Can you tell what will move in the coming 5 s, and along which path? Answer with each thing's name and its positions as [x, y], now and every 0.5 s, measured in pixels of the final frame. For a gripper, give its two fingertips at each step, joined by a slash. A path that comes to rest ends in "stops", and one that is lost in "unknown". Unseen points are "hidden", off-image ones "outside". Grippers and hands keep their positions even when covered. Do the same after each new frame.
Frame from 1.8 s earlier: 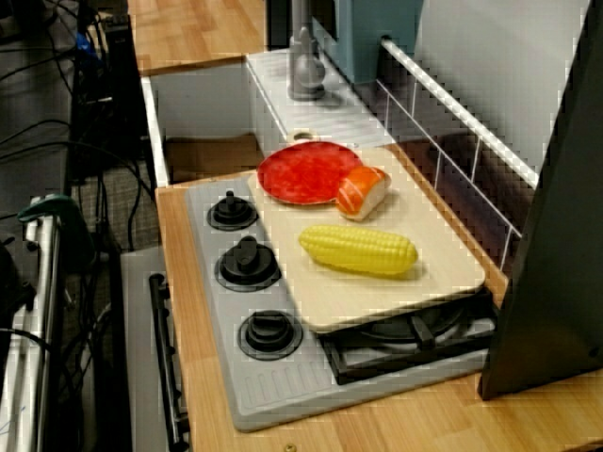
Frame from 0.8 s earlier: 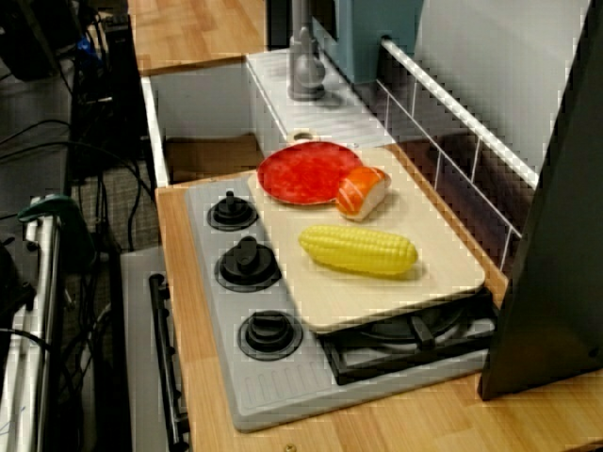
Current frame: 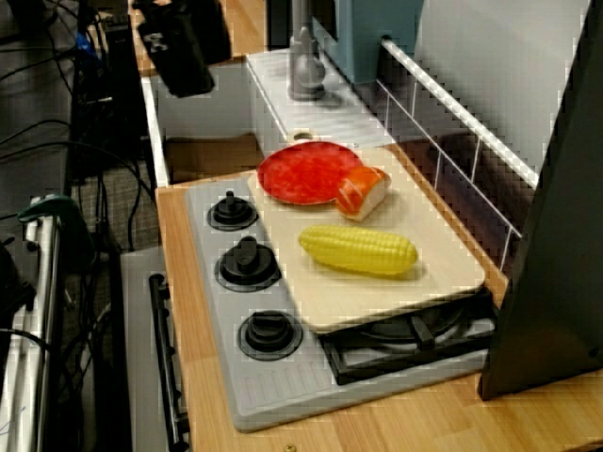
yellow toy corn cob: [358, 250] [358, 250] [358, 250] [358, 250] [358, 250] [358, 250] [358, 250] [358, 250] [358, 250] [355, 241] [350, 226]
black robot gripper: [195, 92]/[216, 60] [215, 89]/[232, 55] [236, 87]/[249, 50] [298, 161]/[315, 119] [326, 197]/[342, 152] [341, 216]/[356, 168] [367, 266]/[380, 218] [369, 269]/[380, 220] [370, 271]/[381, 222] [367, 263]/[377, 217] [361, 249]/[370, 208]

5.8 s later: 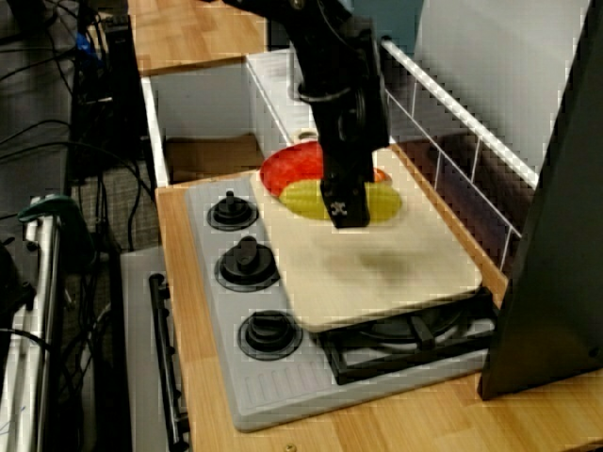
yellow toy corn cob: [341, 202] [328, 176] [315, 151] [311, 145] [313, 152] [315, 159] stops
black robot gripper: [351, 226]/[359, 192] [341, 198]/[342, 167] [330, 169]/[325, 142] [327, 161]/[319, 135] [328, 167]/[319, 141] [328, 172]/[319, 145] [330, 169]/[318, 135] [356, 171]/[339, 137] [380, 186]/[350, 155] [382, 198]/[345, 171] [379, 200]/[341, 175]

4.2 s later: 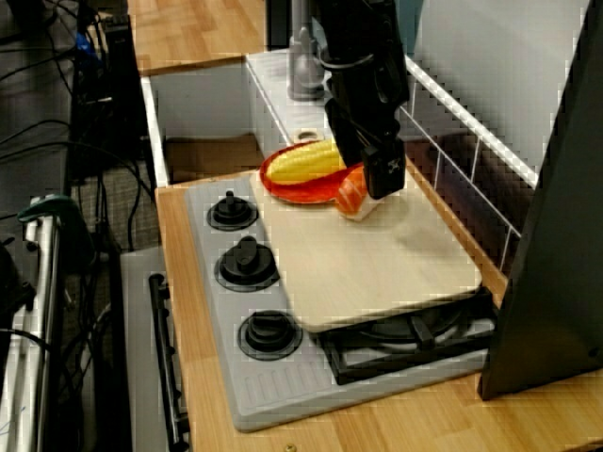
orange and white toy sushi: [364, 193] [364, 193] [364, 193] [364, 193] [364, 193] [364, 193] [364, 193] [366, 193] [369, 193] [374, 194] [390, 197]
black robot gripper: [388, 193]/[352, 164] [380, 200]/[342, 174] [379, 200]/[341, 176] [378, 201]/[341, 178] [378, 201]/[340, 178] [379, 199]/[340, 176] [381, 198]/[340, 174] [380, 200]/[343, 177] [380, 202]/[346, 180] [382, 204]/[352, 182] [395, 210]/[370, 185]

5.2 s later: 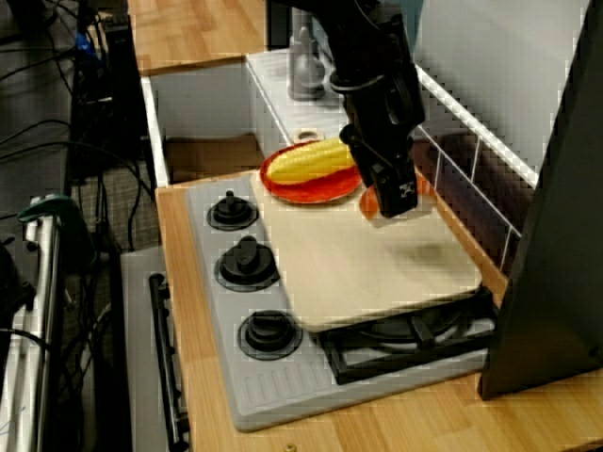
orange and white toy sushi: [397, 199] [409, 210] [407, 231] [398, 237] [390, 242] stops
black robot gripper: [400, 212]/[377, 186] [407, 223]/[385, 195] [406, 247]/[385, 217] [398, 249]/[376, 216] [390, 251]/[366, 215] [366, 218]/[344, 181] [334, 179]/[318, 143] [311, 166]/[299, 132] [311, 159]/[297, 127] [315, 161]/[296, 129] [321, 170]/[301, 139]

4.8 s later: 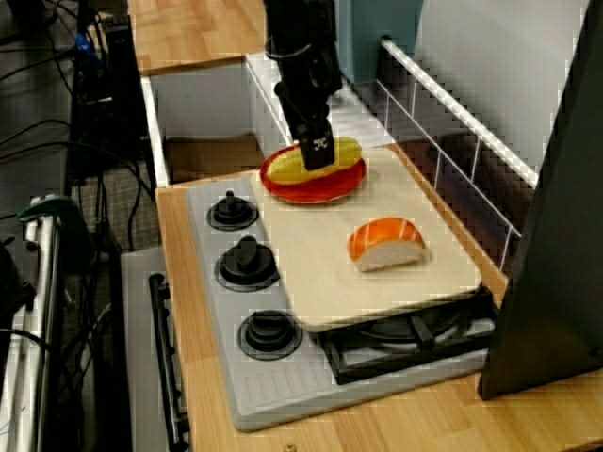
yellow toy corn cob: [314, 161] [314, 161] [314, 161] [315, 161] [313, 162] [313, 162] [313, 162] [313, 161] [314, 160] [334, 150] [367, 164]
black robot gripper: [320, 167]/[300, 136] [321, 173]/[302, 142] [322, 170]/[304, 144] [322, 166]/[306, 144] [320, 167]/[302, 142] [323, 171]/[304, 143] [325, 175]/[306, 143] [326, 176]/[308, 145] [327, 173]/[310, 145] [346, 164]/[330, 135] [378, 180]/[362, 148]

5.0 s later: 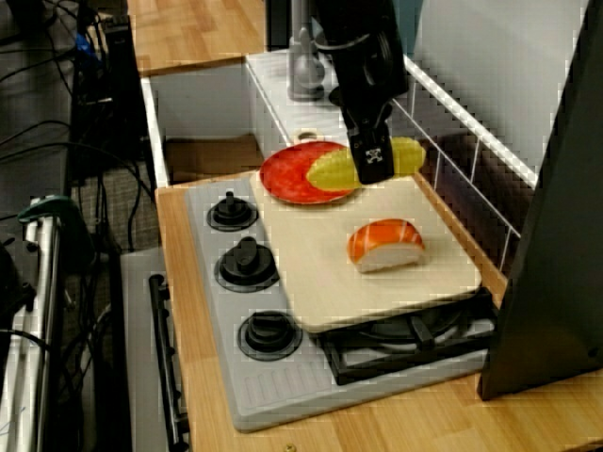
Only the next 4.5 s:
yellow toy corn cob: [367, 164] [379, 176] [378, 181] [380, 188] [382, 201] [383, 206] stops
black robot gripper: [378, 180]/[362, 148] [390, 194]/[376, 160] [390, 199]/[376, 165] [390, 206]/[376, 172] [383, 216]/[373, 184] [379, 219]/[370, 183] [378, 207]/[368, 168] [376, 210]/[365, 170] [379, 232]/[367, 190] [385, 231]/[371, 189]

